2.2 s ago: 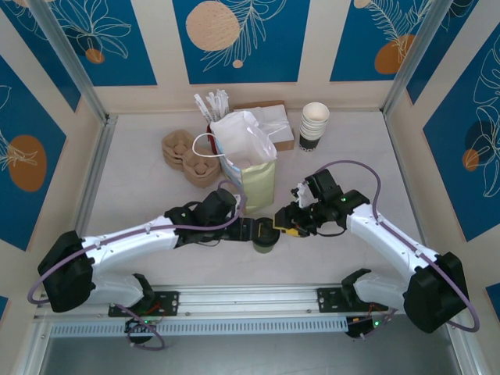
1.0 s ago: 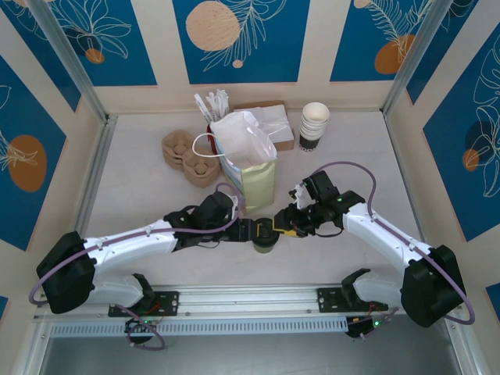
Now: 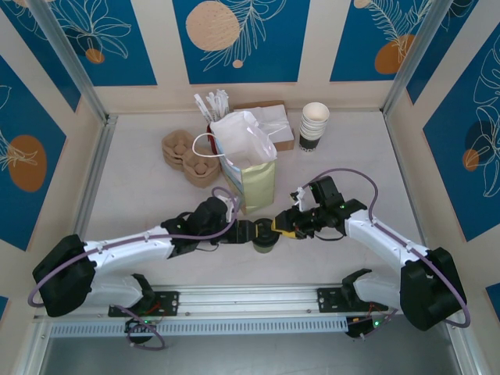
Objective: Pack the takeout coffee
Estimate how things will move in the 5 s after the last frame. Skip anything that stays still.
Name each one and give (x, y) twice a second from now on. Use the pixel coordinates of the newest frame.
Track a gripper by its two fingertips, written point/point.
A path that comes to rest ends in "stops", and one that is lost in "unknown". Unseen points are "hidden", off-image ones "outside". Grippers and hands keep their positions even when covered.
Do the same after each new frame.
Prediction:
paper bag with white handles: (246, 161) (246, 161) (246, 161) (246, 161) (246, 161) (246, 161) (246, 161) (246, 161) (246, 161) (247, 161) (264, 155)
robot's left gripper: (245, 231)/(256, 231) (246, 230)/(256, 230) (246, 227)/(257, 227) (245, 223)/(257, 224) (227, 209)/(241, 210) (190, 202)/(206, 198) (176, 190)/(192, 182) (196, 167)/(209, 159) (204, 159)/(217, 152) stops
robot's right gripper: (273, 229)/(279, 233) (274, 227)/(280, 231) (274, 227)/(283, 232) (273, 222)/(284, 228) (276, 213)/(286, 219) (279, 214)/(289, 221) (290, 182)/(301, 187) (297, 153)/(308, 160) (271, 132)/(284, 137) (262, 143)/(273, 144) (287, 144)/(288, 144)

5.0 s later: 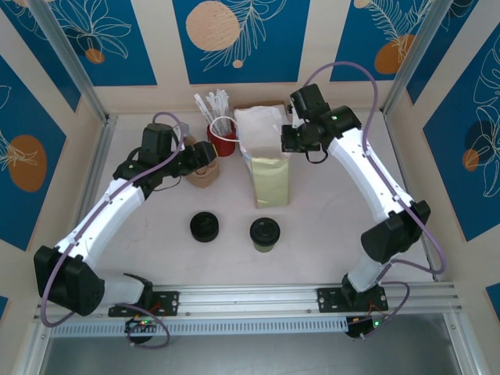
paper bag with white handles: (264, 155) (290, 169) (298, 170) stops
brown pulp cup carrier: (191, 155) (191, 155) (191, 155) (191, 155) (191, 155) (193, 152) (193, 139) (192, 109) (217, 109) (233, 117) (250, 125)
robot's left gripper: (202, 160)/(215, 153) (199, 168)/(212, 161) (191, 173)/(205, 165) (182, 174)/(193, 166) (186, 172)/(192, 167) (190, 166)/(192, 165) (192, 152)/(192, 152) (182, 126)/(182, 126) (206, 141)/(206, 141) (227, 157)/(227, 157) (233, 157)/(233, 157)
robot's right gripper: (287, 144)/(289, 144) (317, 161)/(318, 161) (321, 161)/(327, 164) (323, 153)/(335, 160) (328, 154)/(340, 162) (329, 154)/(340, 162) (330, 151)/(341, 159) (318, 135)/(324, 139) (284, 156)/(287, 151) (274, 164)/(277, 156) (272, 164)/(273, 161)

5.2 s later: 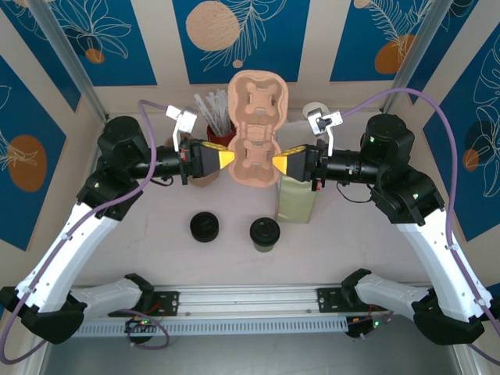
brown pulp cup carrier: (257, 128) (256, 134) (257, 151) (253, 163) (251, 168) (253, 169) (258, 164) (270, 153) (282, 143) (289, 138) (293, 138)
robot's left gripper: (234, 156)/(234, 156) (224, 142)/(230, 156) (239, 140)/(246, 160) (249, 155)/(254, 176) (252, 159)/(256, 177) (254, 163)/(257, 174) (259, 158)/(261, 168) (269, 144)/(273, 153) (283, 137)/(287, 144) (289, 131)/(293, 138) (294, 132)/(298, 138)
robot's right gripper: (273, 160)/(273, 160) (277, 156)/(277, 156) (275, 171)/(275, 171) (268, 181)/(269, 181) (268, 184)/(268, 184) (269, 183)/(269, 183) (282, 176)/(286, 177) (322, 156)/(334, 159) (324, 147)/(336, 150) (317, 147)/(328, 151) (323, 148)/(323, 148)

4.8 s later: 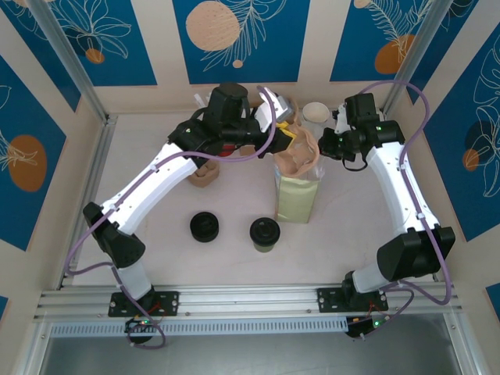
paper bag with white handles: (299, 170) (305, 166) (310, 171) (311, 178) (308, 183) (305, 186) (305, 188) (306, 188) (308, 188) stops
brown pulp cup carrier: (291, 137) (296, 139) (303, 147) (310, 157) (307, 165) (301, 171) (300, 174) (300, 175) (302, 174) (304, 174) (306, 176)
robot's left gripper: (291, 131)/(295, 138) (298, 134)/(301, 141) (307, 143)/(310, 149) (316, 156)/(318, 161) (308, 160)/(310, 166) (303, 166)/(305, 171) (301, 169)/(302, 175) (300, 169)/(302, 174) (301, 170)/(303, 174) (302, 168)/(305, 173) (309, 172)/(311, 178)
robot's right gripper: (320, 149)/(321, 150) (329, 146)/(329, 146) (332, 151)/(332, 151) (331, 159)/(331, 159) (328, 162)/(328, 162) (325, 164)/(325, 164) (322, 165)/(322, 165) (319, 165)/(319, 165) (316, 166)/(323, 168) (321, 172)/(332, 175) (327, 175)/(328, 175)

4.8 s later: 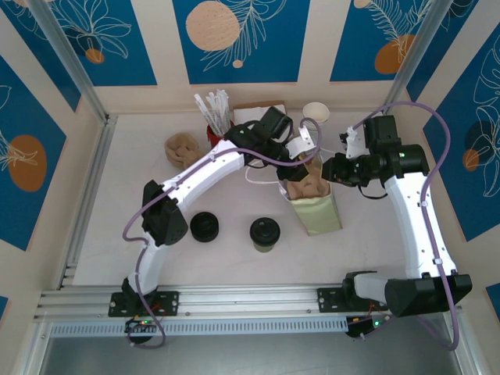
paper bag with white handles: (311, 188) (311, 187) (309, 187) (307, 189) (311, 190) (315, 191) (317, 193) (313, 193) (312, 195) (315, 200) (318, 203)
brown pulp cup carrier: (306, 176) (306, 176) (304, 178) (303, 182) (309, 185) (312, 187) (315, 190) (309, 190) (310, 194) (314, 199) (317, 203)
robot's left gripper: (306, 171)/(308, 176) (313, 174)/(315, 180) (307, 179)/(309, 184) (307, 181)/(309, 186) (316, 188)/(317, 194) (316, 189)/(317, 195) (317, 192)/(319, 198) (310, 190)/(312, 196) (309, 195)/(310, 201) (314, 200)/(315, 206) (316, 206)/(317, 212)
robot's right gripper: (323, 174)/(329, 175) (331, 176)/(331, 176) (320, 170)/(321, 170) (325, 178)/(325, 178) (329, 179)/(329, 179) (337, 182)/(337, 182) (343, 183)/(343, 183) (332, 179)/(332, 179) (335, 184)/(335, 184) (339, 190)/(339, 190) (345, 196)/(345, 196)

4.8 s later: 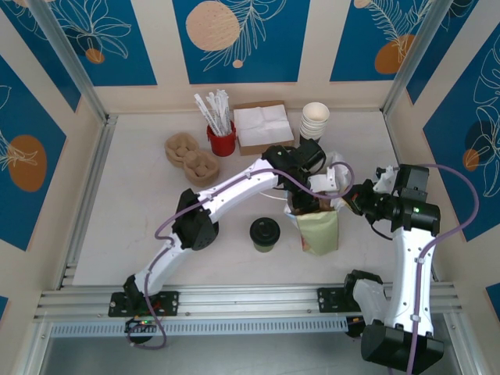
paper bag with white handles: (316, 202) (320, 204) (320, 195) (319, 186) (313, 180) (310, 183) (309, 187) (314, 190) stops
brown pulp cup carrier: (316, 202) (319, 205) (317, 200) (315, 195) (309, 190) (305, 192) (302, 196) (308, 198) (305, 197) (306, 197) (312, 195)
robot's left gripper: (315, 204)/(315, 210) (317, 203)/(319, 215) (321, 181)/(326, 204) (311, 148)/(325, 172) (279, 145)/(302, 157) (281, 158)/(293, 161) (294, 161)/(295, 161) (300, 163)/(301, 163) (307, 165)/(307, 165) (310, 152)/(326, 159) (284, 122)/(300, 129)
robot's right gripper: (342, 194)/(342, 194) (346, 196)/(346, 196) (345, 193)/(346, 193) (342, 183)/(342, 183) (336, 178)/(336, 178) (332, 180)/(332, 180) (341, 174)/(346, 182) (351, 163)/(360, 176) (343, 165)/(353, 176) (342, 165)/(342, 165) (339, 163)/(339, 163)

